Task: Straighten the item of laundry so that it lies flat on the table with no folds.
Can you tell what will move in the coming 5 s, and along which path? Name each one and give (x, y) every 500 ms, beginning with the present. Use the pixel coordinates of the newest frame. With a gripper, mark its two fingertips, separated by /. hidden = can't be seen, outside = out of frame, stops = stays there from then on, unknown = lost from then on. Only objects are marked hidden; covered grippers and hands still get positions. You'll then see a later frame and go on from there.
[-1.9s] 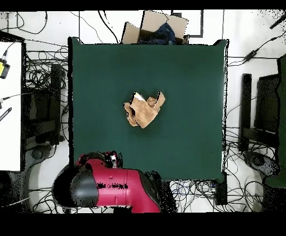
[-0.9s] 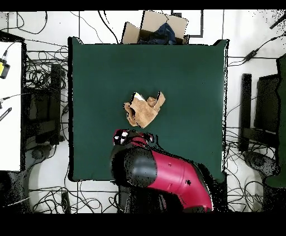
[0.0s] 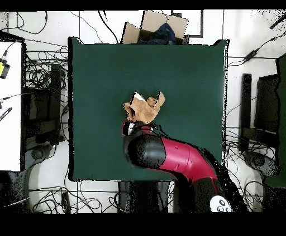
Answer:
gripper: (134, 122)/(144, 123) (136, 108)/(146, 109) (139, 98)/(149, 99) (146, 87)/(156, 88) (158, 82)/(168, 84) (170, 82)/(180, 84) (166, 87)/(176, 89) (158, 96)/(167, 98) (150, 100)/(160, 102) (148, 97)/(158, 99) (147, 97)/(156, 99)

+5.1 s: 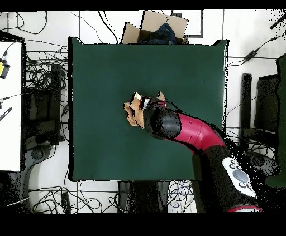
gripper: (147, 97)/(156, 99) (146, 96)/(155, 98) (144, 100)/(152, 102) (141, 106)/(149, 107) (139, 107)/(147, 108) (139, 106)/(147, 108) (140, 102)/(148, 104) (142, 97)/(150, 99) (142, 95)/(150, 97) (137, 95)/(145, 97) (129, 95)/(137, 97)

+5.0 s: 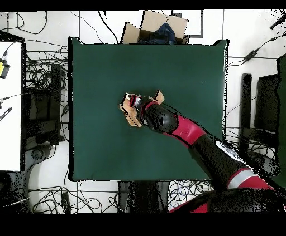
tan towel: (140, 109) (139, 108) (138, 107) (135, 105) (129, 102) (122, 102) (119, 102) (119, 102) (119, 105) (122, 106) (128, 107)
gripper: (130, 95)/(137, 97) (123, 95)/(130, 97) (113, 98)/(121, 99) (100, 97)/(108, 97) (93, 101)/(102, 102) (88, 103)/(96, 104) (93, 100)/(93, 100) (95, 99)/(95, 99) (95, 116)/(95, 116) (103, 116)/(103, 116) (112, 108)/(112, 108)

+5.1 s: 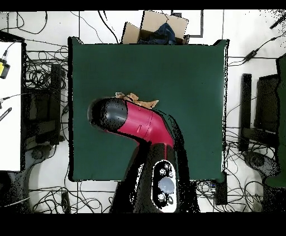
tan towel: (130, 108) (132, 106) (132, 103) (136, 93) (144, 83) (151, 70) (154, 68) (161, 63) (170, 53) (174, 40) (173, 28)
gripper: (113, 108)/(113, 108) (115, 105)/(115, 105) (119, 97)/(119, 97) (124, 87)/(124, 87) (135, 71)/(135, 71) (146, 58)/(146, 58) (152, 55)/(152, 55) (161, 43)/(161, 43) (180, 16)/(180, 16) (193, 6)/(193, 6) (190, 12)/(190, 12)

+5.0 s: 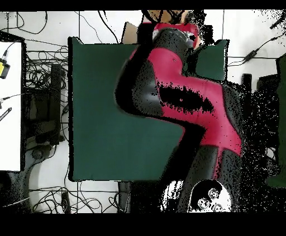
tan towel: (172, 28) (184, 36) (199, 48) (181, 55) (156, 64) (168, 72) (188, 71) (186, 68) (183, 70) (177, 76) (184, 83)
gripper: (189, 10)/(189, 10) (222, 45)/(222, 45) (208, 53)/(208, 53) (193, 59)/(193, 59) (163, 69)/(163, 69) (181, 77)/(181, 77) (197, 75)/(198, 75) (197, 70)/(197, 70) (188, 73)/(188, 73) (188, 79)/(188, 79) (199, 88)/(200, 88)

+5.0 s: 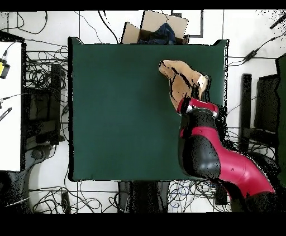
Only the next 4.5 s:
tan towel: (184, 83) (172, 79) (157, 68) (148, 80) (146, 84) (159, 93) (161, 80) (170, 75) (171, 77) (170, 80)
gripper: (199, 88)/(200, 88) (180, 84)/(180, 84) (160, 75)/(160, 75) (144, 82)/(144, 82) (144, 89)/(144, 89) (155, 93)/(155, 93) (166, 82)/(166, 82) (170, 71)/(170, 71) (173, 73)/(173, 73) (177, 78)/(178, 78)

